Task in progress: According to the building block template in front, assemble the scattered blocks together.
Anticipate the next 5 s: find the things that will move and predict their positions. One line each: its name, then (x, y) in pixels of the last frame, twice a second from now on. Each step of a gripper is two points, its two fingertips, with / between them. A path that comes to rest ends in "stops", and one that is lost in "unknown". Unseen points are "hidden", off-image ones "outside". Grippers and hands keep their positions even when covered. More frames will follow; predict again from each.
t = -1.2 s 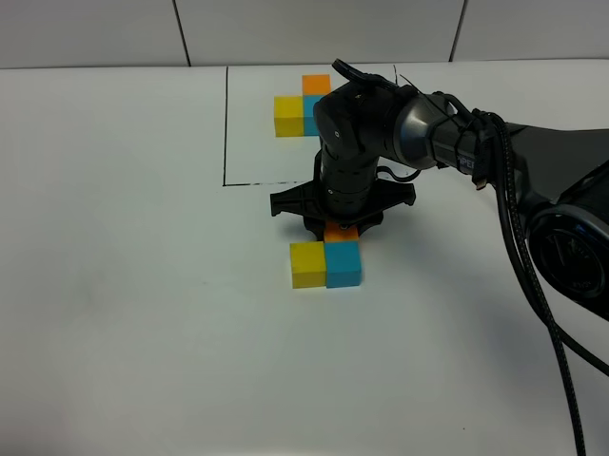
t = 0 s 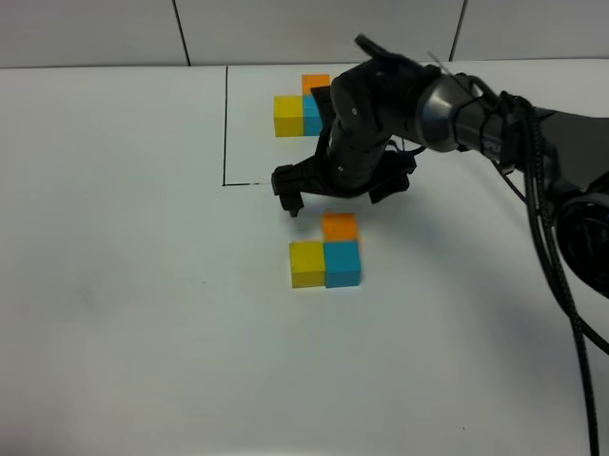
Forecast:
black robot gripper: (294, 215)/(375, 201) (413, 158)/(499, 147) (518, 177)/(584, 171) outside outside outside outside outside outside outside outside

